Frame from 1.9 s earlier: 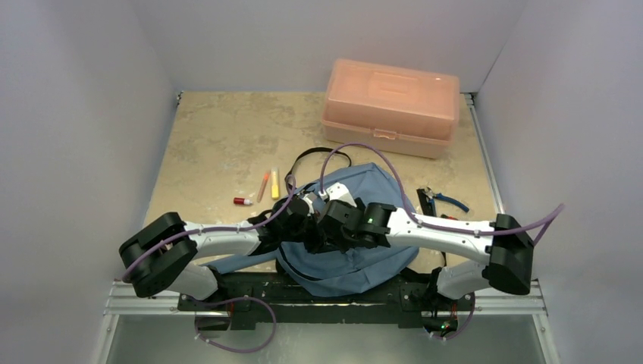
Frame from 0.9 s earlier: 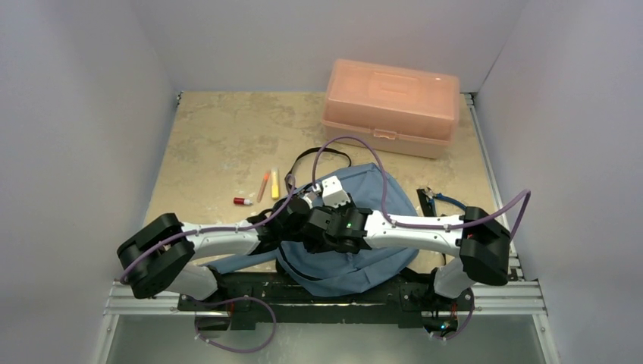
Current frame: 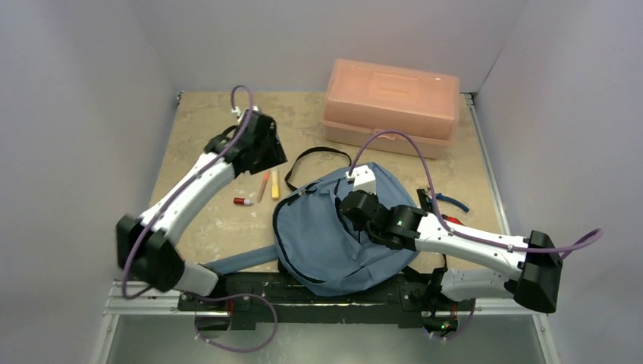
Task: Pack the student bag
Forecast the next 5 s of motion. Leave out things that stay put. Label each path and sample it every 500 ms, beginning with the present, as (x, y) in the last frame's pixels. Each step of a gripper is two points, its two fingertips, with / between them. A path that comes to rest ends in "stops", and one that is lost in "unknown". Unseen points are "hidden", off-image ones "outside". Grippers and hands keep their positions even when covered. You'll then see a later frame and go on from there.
yellow highlighter: (275, 184) (276, 184) (278, 184) (276, 172) (297, 187) (351, 215) (356, 225) (355, 217) (355, 210) (357, 208) hidden
robot's left gripper: (267, 167)/(284, 161) (267, 182)/(281, 179) (274, 183)/(280, 181) (272, 169)/(278, 167) (294, 185)/(298, 183) (354, 214)/(357, 211) (355, 226)/(359, 222) (354, 211)/(358, 206) (355, 209)/(358, 204) (354, 219)/(365, 207) (316, 210)/(334, 197)

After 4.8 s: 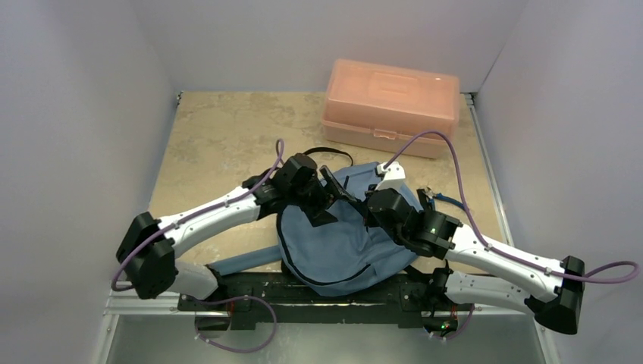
small red bottle with white cap: hidden (243, 201) (243, 201) (243, 202) (262, 189) (309, 201) (353, 222) hidden hidden (364, 211) (364, 211)
robot's left gripper: (337, 218)/(354, 200) (261, 184)/(286, 178) (235, 207)/(245, 186) (243, 210)/(245, 199) (239, 202)/(239, 200) (306, 198)/(308, 197) (353, 221)/(354, 220) (372, 206)/(373, 204) (349, 215)/(368, 204) (266, 200)/(296, 192) (242, 189)/(264, 178)

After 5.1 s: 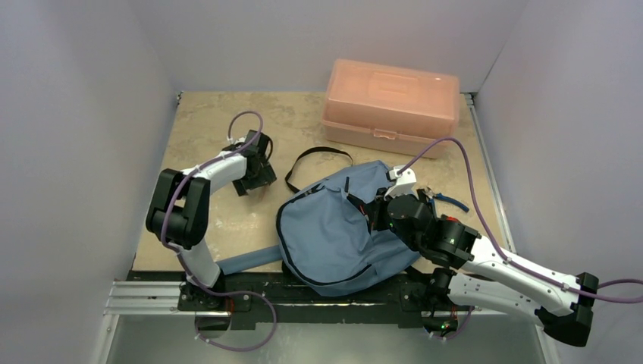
orange pen: (264, 186) (265, 186) (268, 195) (308, 198) (360, 213) (374, 227) (371, 223) hidden hidden hidden hidden
robot's left gripper: (247, 192)/(267, 183) (263, 185)/(275, 179) (266, 188)/(267, 187) (294, 171)/(294, 170) (364, 210)/(365, 210) (370, 215)/(371, 214) (371, 227)/(372, 226) (372, 203)/(373, 202) (350, 220)/(368, 210) (320, 207)/(333, 202) (330, 205)/(340, 202)
robot's right gripper: (365, 206)/(365, 206) (364, 206)/(364, 206) (364, 206)/(364, 206) (364, 205)/(364, 205) (365, 204)/(365, 204) (369, 203)/(369, 203) (368, 203)/(368, 203) (367, 204)/(367, 204) (365, 206)/(365, 206) (346, 231)/(352, 229) (346, 183)/(359, 183)

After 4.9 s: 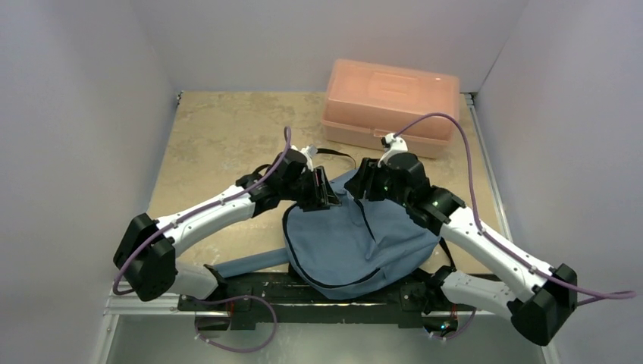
robot's left gripper: (330, 206)/(340, 203) (332, 207)/(342, 202) (338, 202)/(345, 198) (293, 182)/(315, 178) (284, 189)/(307, 183) (314, 206)/(332, 202) (320, 201)/(338, 199) (337, 182)/(357, 186) (335, 195)/(347, 201) (338, 196)/(339, 197) (341, 213)/(352, 214)
robot's right gripper: (345, 185)/(359, 185) (343, 183)/(357, 184) (344, 180)/(358, 181) (354, 181)/(377, 181) (349, 184)/(365, 180) (339, 188)/(355, 182) (346, 183)/(363, 181) (371, 201)/(387, 202) (374, 213)/(374, 213) (357, 197)/(366, 197) (364, 210)/(365, 210)

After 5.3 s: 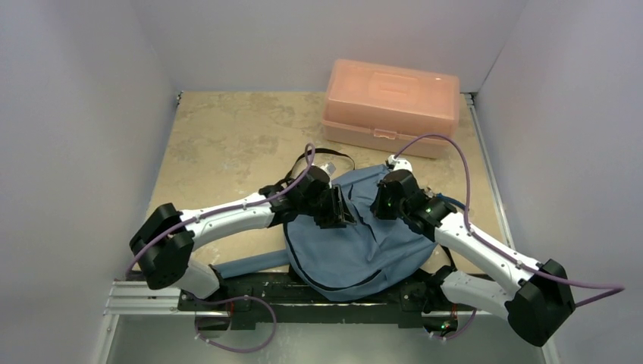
robot's left gripper: (347, 225)/(355, 223) (355, 242)/(368, 233) (358, 240)/(375, 228) (359, 231)/(361, 230) (351, 233)/(351, 233) (351, 233)/(351, 233) (350, 233)/(351, 233) (328, 212)/(341, 201) (335, 207)/(346, 195) (345, 192)/(346, 192) (330, 181)/(330, 180)
robot's right gripper: (372, 207)/(372, 207) (377, 203)/(377, 203) (378, 202)/(378, 202) (367, 204)/(371, 204) (342, 194)/(350, 194) (342, 191)/(351, 193) (347, 187)/(347, 187) (351, 190)/(351, 190) (351, 190)/(351, 190) (353, 196)/(353, 196) (371, 217)/(371, 217)

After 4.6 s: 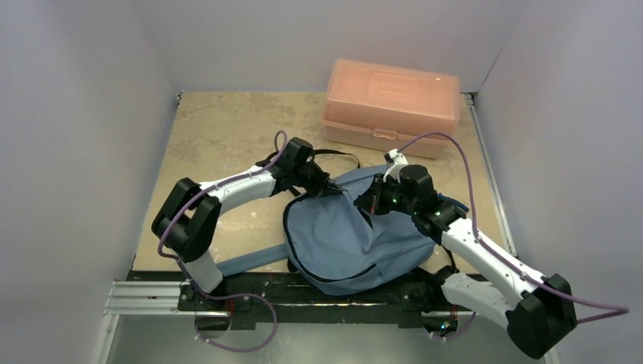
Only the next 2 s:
blue backpack: (358, 229) (353, 219) (351, 213) stops
robot's left gripper: (341, 189)/(341, 188) (331, 179)/(331, 178) (310, 166)/(327, 153) (246, 143)/(268, 154) (198, 148)/(228, 164)
robot's right gripper: (355, 201)/(355, 201) (373, 219)/(373, 219) (368, 195)/(389, 195) (401, 157)/(432, 155) (433, 145)/(468, 145)

